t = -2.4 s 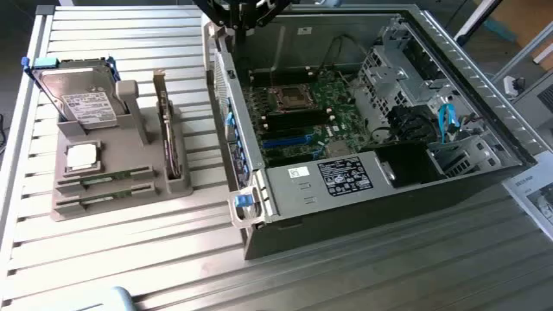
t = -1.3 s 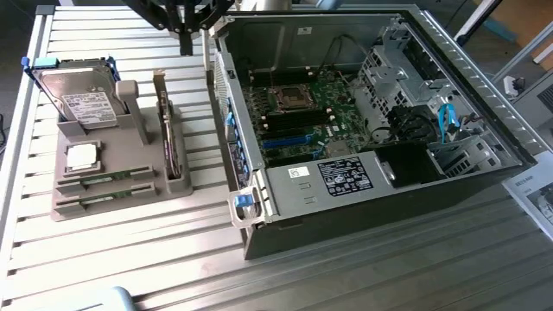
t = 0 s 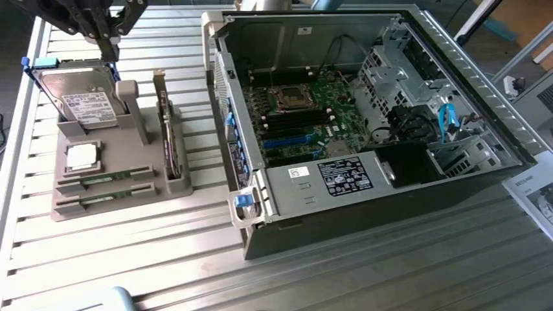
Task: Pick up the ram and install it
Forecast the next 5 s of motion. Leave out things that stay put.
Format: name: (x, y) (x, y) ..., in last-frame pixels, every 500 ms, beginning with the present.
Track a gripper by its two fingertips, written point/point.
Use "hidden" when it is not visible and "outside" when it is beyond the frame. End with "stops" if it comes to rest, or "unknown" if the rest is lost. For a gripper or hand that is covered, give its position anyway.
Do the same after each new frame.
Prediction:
gripper: (114, 93)/(112, 93) (101, 93)/(100, 93) (101, 93)/(99, 93) (98, 97)/(96, 97) (96, 100)/(94, 100) (93, 104)/(92, 104) (90, 108)/(89, 108) (87, 113)/(86, 113) (84, 118)/(82, 118) (80, 123)/(78, 123) (77, 127)/(75, 126)

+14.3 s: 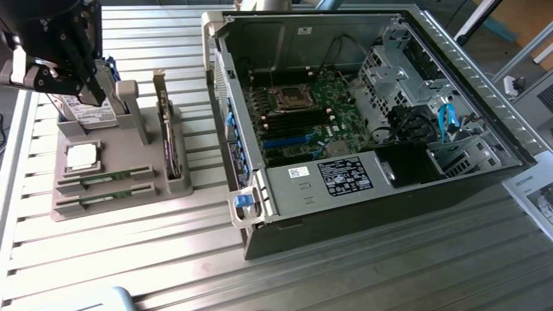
gripper: (80, 123)/(78, 124) (79, 122)/(78, 124) (79, 122)/(78, 123) (79, 122)/(78, 123) (79, 122)/(77, 124) (82, 119)/(75, 127) (75, 121)/(68, 129) (72, 128)/(65, 136) (73, 135)/(67, 144) (75, 143)/(68, 151) (75, 152)/(69, 160)

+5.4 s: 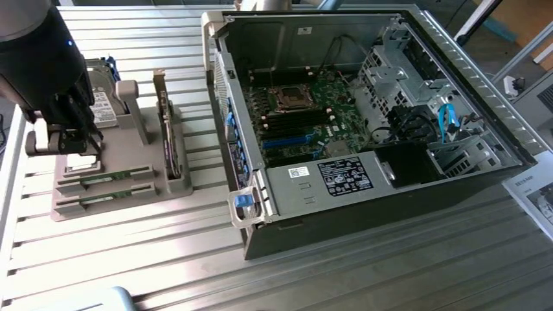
gripper: (75, 159)/(69, 168) (76, 167)/(69, 176) (77, 173)/(71, 182) (79, 177)/(73, 186) (81, 182)/(75, 191) (83, 186)/(77, 195) (85, 191)/(80, 200) (87, 196)/(82, 204) (90, 200)/(85, 209) (92, 204)/(87, 213) (94, 209)/(90, 218)

